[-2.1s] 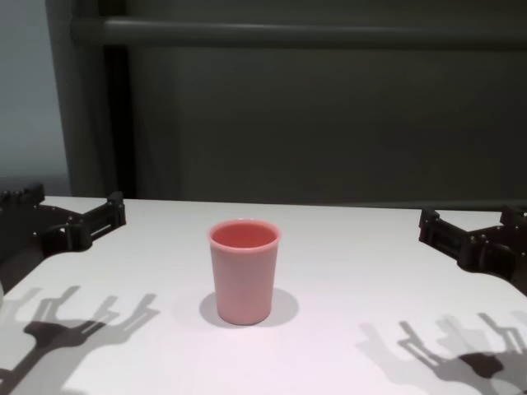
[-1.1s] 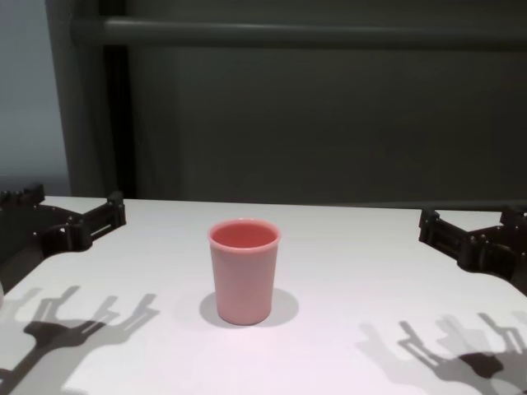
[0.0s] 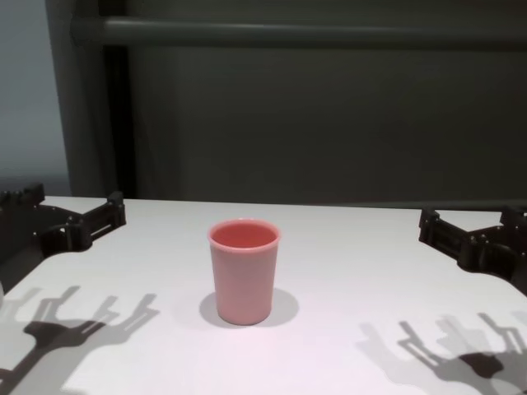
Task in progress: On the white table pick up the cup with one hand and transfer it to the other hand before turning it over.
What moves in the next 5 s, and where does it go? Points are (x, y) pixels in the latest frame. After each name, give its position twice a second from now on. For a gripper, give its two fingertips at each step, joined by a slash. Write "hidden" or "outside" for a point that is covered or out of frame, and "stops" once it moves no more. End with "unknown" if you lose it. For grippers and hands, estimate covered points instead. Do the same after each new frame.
robot's left gripper: (38, 190)/(112, 197) (38, 190)/(112, 197) (38, 190)/(112, 197) (39, 190)/(112, 197) (42, 186)/(114, 196) (48, 153)/(118, 178) (89, 115)/(145, 166) (158, 120)/(189, 192) (209, 147)/(217, 227) (236, 180)/(223, 261) (249, 205)/(220, 280)

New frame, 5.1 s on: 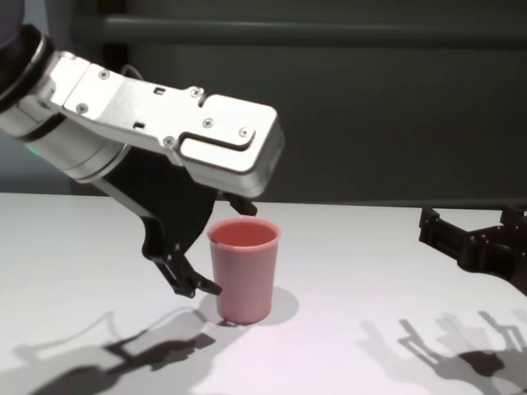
pink plastic cup: (244, 271) (244, 271) (244, 271) (244, 271) (244, 271) (254, 263) (264, 255) (283, 228) (308, 182) (329, 139) (359, 110)
robot's left gripper: (251, 208)/(220, 282) (264, 220)/(226, 290) (270, 233)/(227, 300) (266, 240)/(223, 302) (256, 256)/(221, 304) (249, 270)/(229, 298) (254, 274)/(248, 285) (280, 253)/(278, 258) (315, 203)/(315, 209) (342, 152)/(344, 157) (372, 121)/(374, 125)

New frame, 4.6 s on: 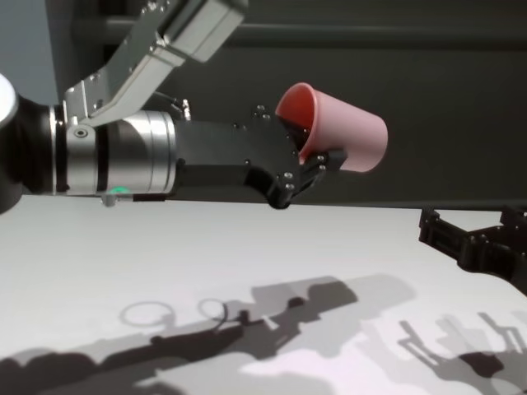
pink plastic cup: (330, 129) (366, 105) (405, 86) (419, 80) (427, 69) (417, 38) (423, 35) (429, 31) (435, 28) stops
robot's left gripper: (346, 144)/(349, 149) (380, 116)/(383, 120) (421, 102)/(424, 106) (445, 97)/(447, 101) (436, 72)/(439, 75) (429, 42)/(432, 45) (441, 26)/(444, 28) stops
robot's right gripper: (428, 207)/(506, 206) (428, 207)/(506, 206) (428, 207)/(506, 206) (428, 207)/(506, 206) (428, 207)/(506, 206) (428, 207)/(506, 206) (428, 207)/(506, 206) (428, 207)/(506, 206) (428, 207)/(505, 205) (435, 182)/(514, 181) (484, 121)/outside

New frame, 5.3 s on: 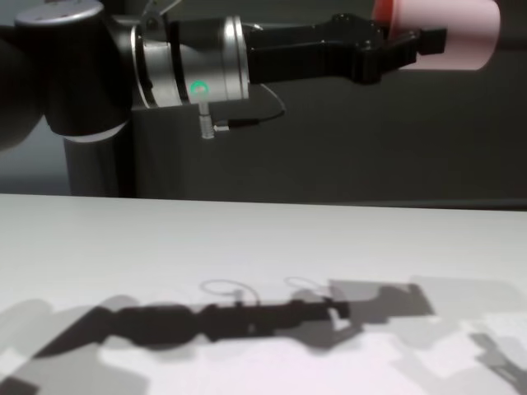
robot's right gripper: outside outside outside/(521, 92) outside/(508, 78) outside/(490, 73) outside/(472, 60) outside/(462, 55) outside/(449, 57) outside/(442, 58) stops

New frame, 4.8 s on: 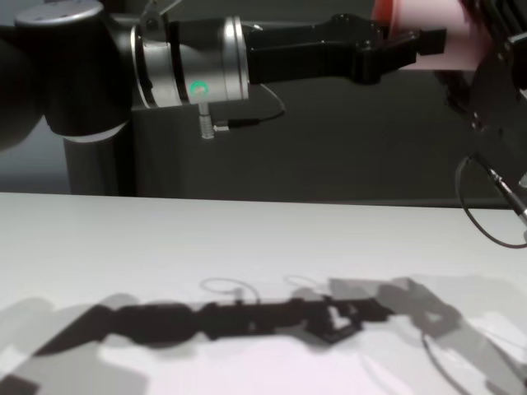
pink plastic cup: (435, 28) (433, 29) (432, 30) (432, 30) (429, 36) stops
robot's left gripper: (445, 28)/(447, 30) (445, 28)/(447, 30) (445, 28)/(447, 30) (445, 28)/(448, 30) (446, 25)/(453, 30) (444, 20)/(463, 34) (420, 20)/(451, 44) (382, 30)/(414, 59) (322, 41)/(359, 67) (238, 61)/(288, 80) (177, 91)/(238, 105)

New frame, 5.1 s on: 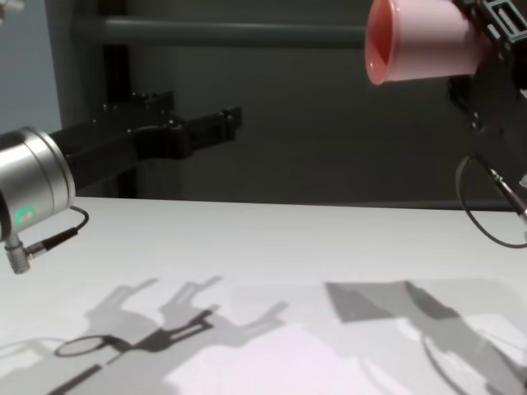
pink plastic cup: (427, 38) (427, 38) (427, 38) (427, 38) (427, 39) (433, 81) (408, 117) (364, 161) (326, 199) (314, 233) (287, 249)
robot's left gripper: (170, 96)/(232, 109) (131, 123)/(199, 130) (79, 152)/(152, 151) (45, 171)/(121, 163) stops
robot's right gripper: outside/(443, 50) outside/(443, 50) outside/(443, 50) outside/(443, 50) outside/(446, 53) (452, 23)/(452, 76) (412, 65)/(434, 100) (353, 111)/(388, 126) (304, 162)/(343, 160) (282, 206)/(318, 189) (258, 227)/(293, 202)

